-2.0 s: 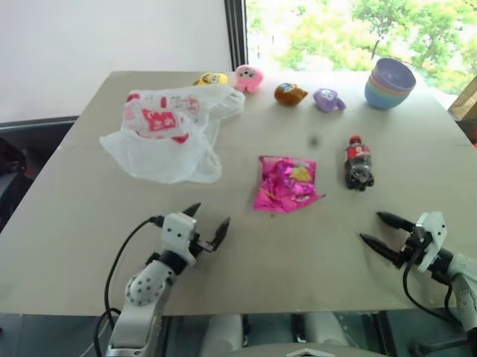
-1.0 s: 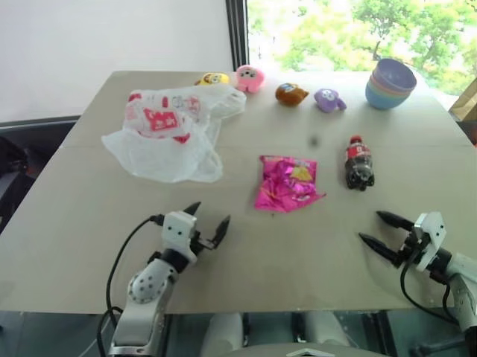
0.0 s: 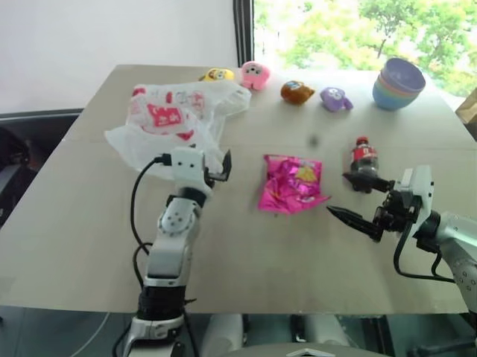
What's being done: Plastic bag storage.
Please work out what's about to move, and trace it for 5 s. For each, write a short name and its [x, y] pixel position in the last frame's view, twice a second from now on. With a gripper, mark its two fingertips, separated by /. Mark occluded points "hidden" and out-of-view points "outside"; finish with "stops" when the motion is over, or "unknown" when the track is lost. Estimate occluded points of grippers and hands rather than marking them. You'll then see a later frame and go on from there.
white plastic bag with red print: [174, 129] [174, 129] [174, 129] [179, 129] [179, 132] [196, 142] [205, 150] [202, 154] [199, 169] [194, 173] [187, 181]
pink snack packet: [292, 184] [292, 184] [292, 184] [292, 184] [288, 183] [285, 167] [278, 164] [267, 166] [239, 156] [230, 156] [232, 152]
small cola bottle: [364, 165] [364, 165] [364, 165] [366, 165] [363, 164] [362, 164] [361, 163] [358, 162] [357, 161] stops
left gripper: [195, 145]/[230, 150] [194, 150]/[226, 154] [196, 154]/[200, 155] [186, 145]/[191, 146] [186, 148]/[189, 149] [208, 161]/[212, 162] [214, 166]/[217, 167] [219, 168]/[222, 170] [237, 190]/[240, 192] [244, 194]/[247, 196] [235, 208]/[238, 210]
right gripper: [326, 207]/[342, 174] [326, 206]/[341, 172] [323, 205]/[338, 172] [294, 213]/[304, 177] [292, 213]/[296, 187] [291, 185]/[292, 180] [286, 179]/[287, 176] [276, 179]/[277, 176] [247, 168]/[248, 165] [235, 170]/[235, 159] [247, 160]/[254, 138]

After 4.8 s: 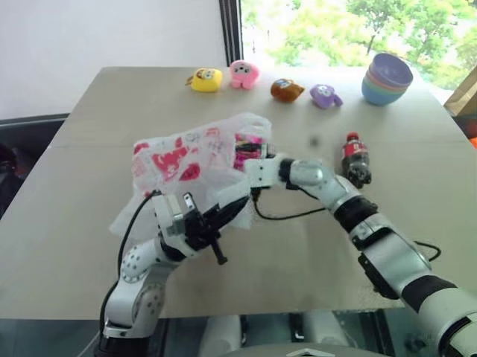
white plastic bag with red print: [194, 176] [177, 189] [170, 191] [163, 193] [151, 197] [152, 189] [194, 154] [240, 135] [250, 148] [255, 148] [258, 149]
pink snack packet: [233, 155] [229, 148] [225, 153] [222, 158] [217, 163] [216, 162] [227, 147] [249, 138] [259, 142] [263, 143] [265, 144]
small cola bottle: [356, 161] [350, 158] [350, 158] [350, 158] [351, 158] [353, 158] [354, 158] [354, 159] [358, 160] [364, 162] [372, 162]
left gripper: [247, 195]/[250, 197] [217, 227]/[220, 228] [207, 225]/[210, 226] [198, 223]/[200, 225] [173, 237]/[176, 239] [156, 228]/[160, 230] [156, 167]/[159, 168] [170, 119]/[173, 120] [190, 129]/[193, 131] [195, 134]/[199, 135] [198, 134]/[202, 136]
right gripper: [237, 167]/[236, 147] [263, 150]/[281, 124] [255, 142]/[273, 117] [246, 135]/[265, 109] [242, 142]/[254, 133] [247, 140]/[251, 138] [288, 94]/[292, 91] [331, 87]/[345, 81] [343, 150]/[362, 137] [351, 168]/[370, 152] [357, 170]/[376, 153]

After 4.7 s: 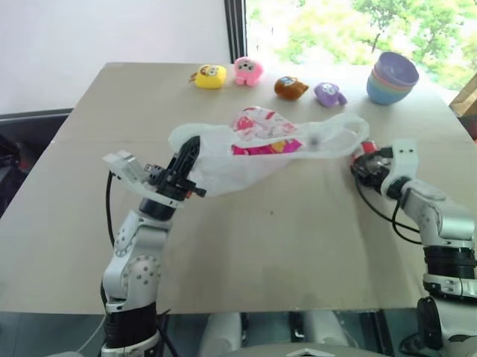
white plastic bag with red print: [257, 149] [258, 148] [259, 148] [259, 148] [265, 147] [268, 148] [272, 152] [269, 146] [275, 116] [281, 86] [292, 87]
pink snack packet: [265, 144] [265, 144] [266, 144] [266, 144] [271, 144] [264, 145] [265, 146] [265, 142] [266, 125] [268, 107] [282, 103]
small cola bottle: [368, 163] [374, 162] [379, 161] [395, 103] [321, 178] [305, 156] [276, 159] [275, 157] [281, 139] [288, 120] [300, 117]
left gripper: [197, 135]/[200, 137] [199, 134]/[203, 135] [201, 132]/[205, 134] [201, 134]/[205, 135] [207, 134]/[211, 135] [220, 148]/[224, 149] [234, 160]/[237, 162] [215, 141]/[219, 143] [204, 86]/[208, 87] [193, 30]/[197, 32] [197, 42]/[202, 43]
right gripper: [353, 169]/[373, 152] [359, 170]/[379, 153] [364, 171]/[385, 154] [377, 123]/[406, 118] [319, 203]/[335, 175] [301, 177]/[319, 151] [281, 163]/[296, 136] [324, 127]/[345, 104] [352, 76]/[366, 60] [379, 24]/[387, 17] [394, 43]/[399, 43]

